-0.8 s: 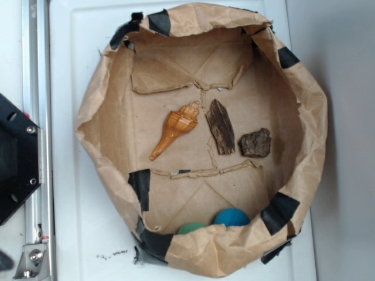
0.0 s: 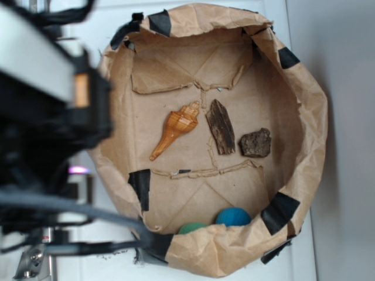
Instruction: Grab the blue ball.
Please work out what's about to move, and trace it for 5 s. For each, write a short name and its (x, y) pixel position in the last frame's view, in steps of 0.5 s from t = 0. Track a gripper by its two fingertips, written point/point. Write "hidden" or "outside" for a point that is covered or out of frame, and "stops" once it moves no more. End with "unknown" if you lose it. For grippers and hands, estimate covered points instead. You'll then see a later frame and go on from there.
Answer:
black robot gripper: (50, 155)/(50, 97) (136, 159)/(139, 101) (183, 131)/(191, 77) (198, 170)/(208, 117) (198, 213)/(210, 162) (191, 232)/(205, 182) (187, 236)/(200, 188) (186, 238)/(198, 192) (186, 238)/(197, 193) (197, 239)/(208, 194) (215, 239)/(226, 195)

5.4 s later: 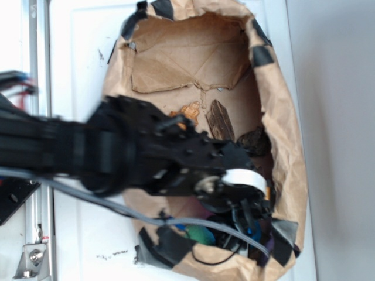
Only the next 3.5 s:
blue ball: (242, 228) (244, 226) (246, 224) (246, 223) (244, 222) hidden hidden (179, 142)
green ball: (200, 235) (205, 235) (209, 234) (210, 233) (208, 232) (186, 233) (197, 233) (207, 234)
black robot gripper: (230, 240)/(240, 196) (234, 239)/(245, 200) (238, 239)/(249, 204) (239, 238)/(250, 206) (237, 237)/(248, 205) (203, 211)/(211, 175) (193, 189)/(199, 151) (183, 167)/(186, 126)

